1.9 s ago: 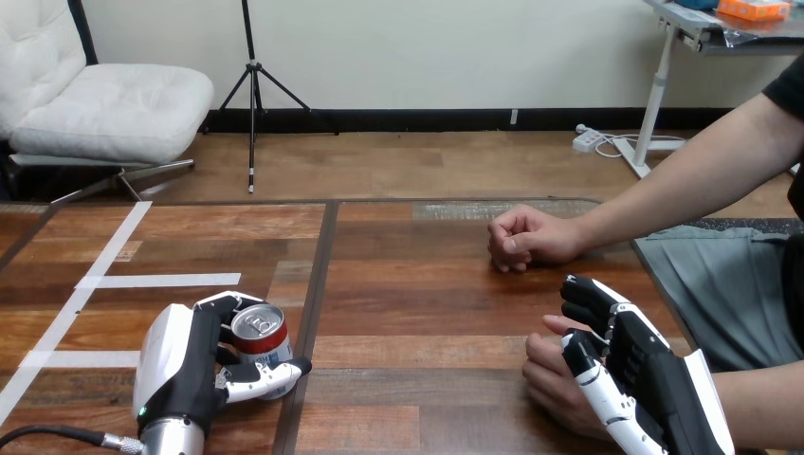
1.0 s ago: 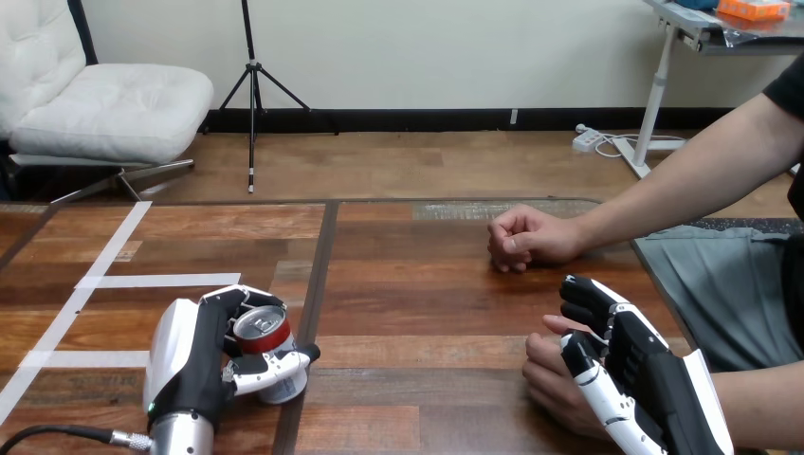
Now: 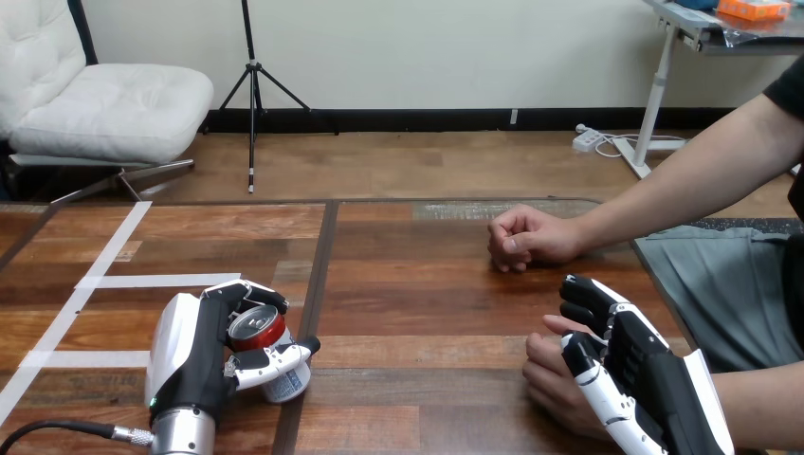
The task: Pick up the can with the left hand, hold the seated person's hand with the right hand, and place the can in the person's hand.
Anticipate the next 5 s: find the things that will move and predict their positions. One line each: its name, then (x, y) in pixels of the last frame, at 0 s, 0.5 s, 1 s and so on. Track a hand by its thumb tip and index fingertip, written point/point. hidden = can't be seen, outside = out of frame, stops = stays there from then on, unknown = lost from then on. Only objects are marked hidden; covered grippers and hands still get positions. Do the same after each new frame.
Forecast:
left robot hand: (315, 343)/(285, 307) (315, 343)/(285, 307) (315, 343)/(285, 307) (317, 341)/(288, 304) (320, 339)/(290, 302) (322, 337)/(293, 299) (327, 321)/(299, 282) (333, 305)/(304, 265) (338, 296)/(308, 256) (336, 301)/(307, 260) (335, 308)/(302, 257)

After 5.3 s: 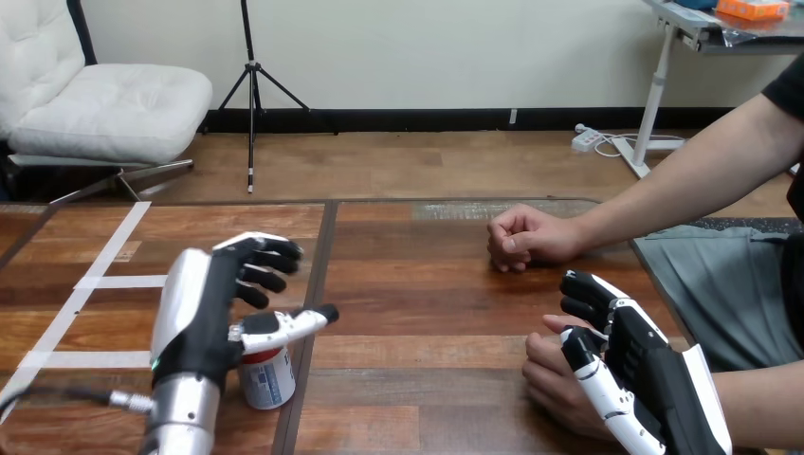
left robot hand: (334, 312)/(299, 255) (318, 309)/(264, 248) (307, 310)/(242, 249) (305, 315)/(245, 259) (305, 314)/(247, 260) (309, 320)/(250, 262) (313, 332)/(259, 275) (315, 339)/(261, 282) stops

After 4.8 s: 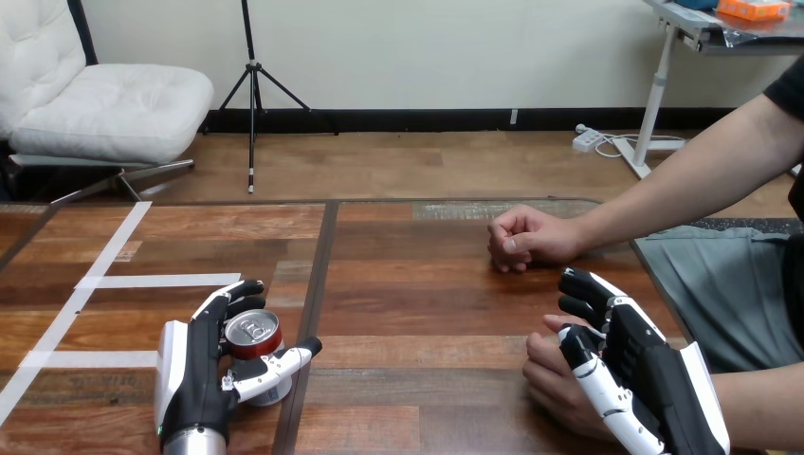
left robot hand: (318, 343)/(261, 285) (315, 341)/(260, 285) (315, 345)/(262, 290) (314, 349)/(264, 295) (314, 354)/(267, 302) (309, 358)/(263, 305) (308, 360)/(260, 304) (306, 359)/(257, 303) stops

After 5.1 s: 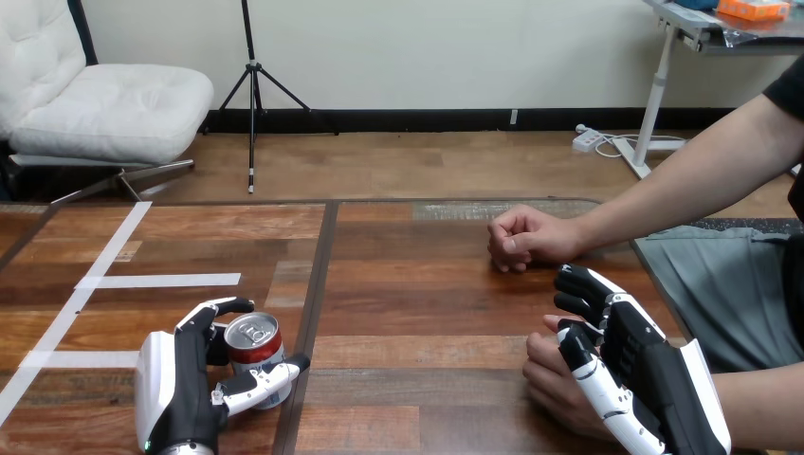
red and white drink can: (259, 359) (259, 361) (259, 361) (259, 361) (260, 361) (261, 361) (263, 359) (265, 349) (272, 333) (282, 317) (291, 308)
left robot hand: (305, 359)/(254, 305) (305, 359)/(255, 307) (306, 360)/(256, 307) (306, 361)/(256, 308) (308, 361)/(258, 308) (310, 359)/(260, 308) (312, 357)/(261, 305) (315, 346)/(264, 295) (322, 331)/(271, 278) (331, 317)/(282, 261) (341, 308)/(293, 251)

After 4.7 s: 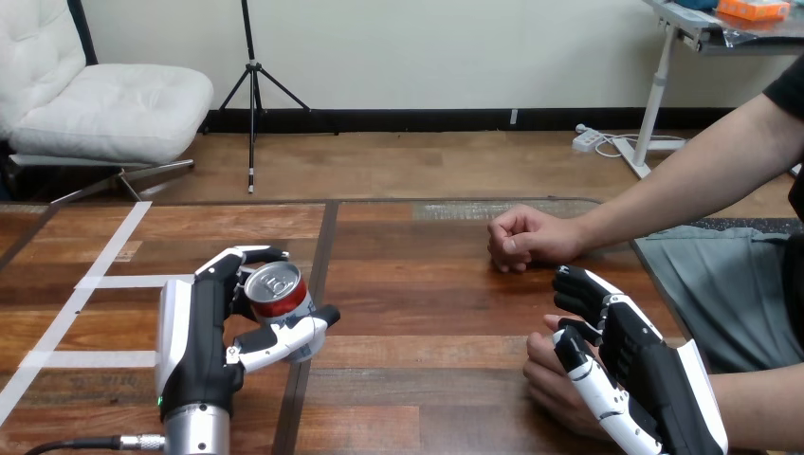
red and white drink can: (285, 312) (295, 305) (304, 299) (314, 293) (329, 293) (344, 287) (352, 286) (358, 284) (361, 281) stops
left robot hand: (335, 312)/(286, 255) (345, 306)/(298, 249) (356, 301)/(309, 243) (366, 295)/(320, 236) (382, 295)/(338, 235) (398, 290)/(354, 229) (405, 289)/(362, 227) (411, 288)/(368, 225) (414, 285)/(372, 222) (419, 286)/(376, 222) (421, 288)/(379, 224)
right robot hand: (560, 329)/(558, 270) (559, 325)/(559, 264) (559, 320)/(561, 258) (558, 315)/(563, 253) (562, 313)/(570, 251) (563, 312)/(578, 245) (554, 331)/(584, 249) (555, 344)/(599, 242) (562, 356)/(611, 241) (571, 369)/(618, 251) (579, 386)/(620, 268)

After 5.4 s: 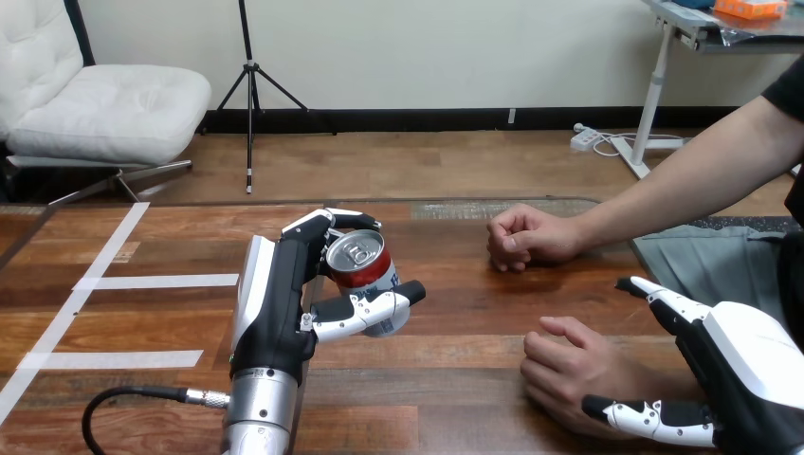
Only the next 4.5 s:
right robot hand: (585, 402)/(618, 284) (595, 420)/(617, 298) (604, 437)/(621, 321) (613, 450)/(621, 336) (626, 453)/(630, 339) (638, 453)/(641, 347) (645, 453)/(644, 353) (647, 453)/(647, 354) (642, 453)/(639, 359) (639, 453)/(634, 361)

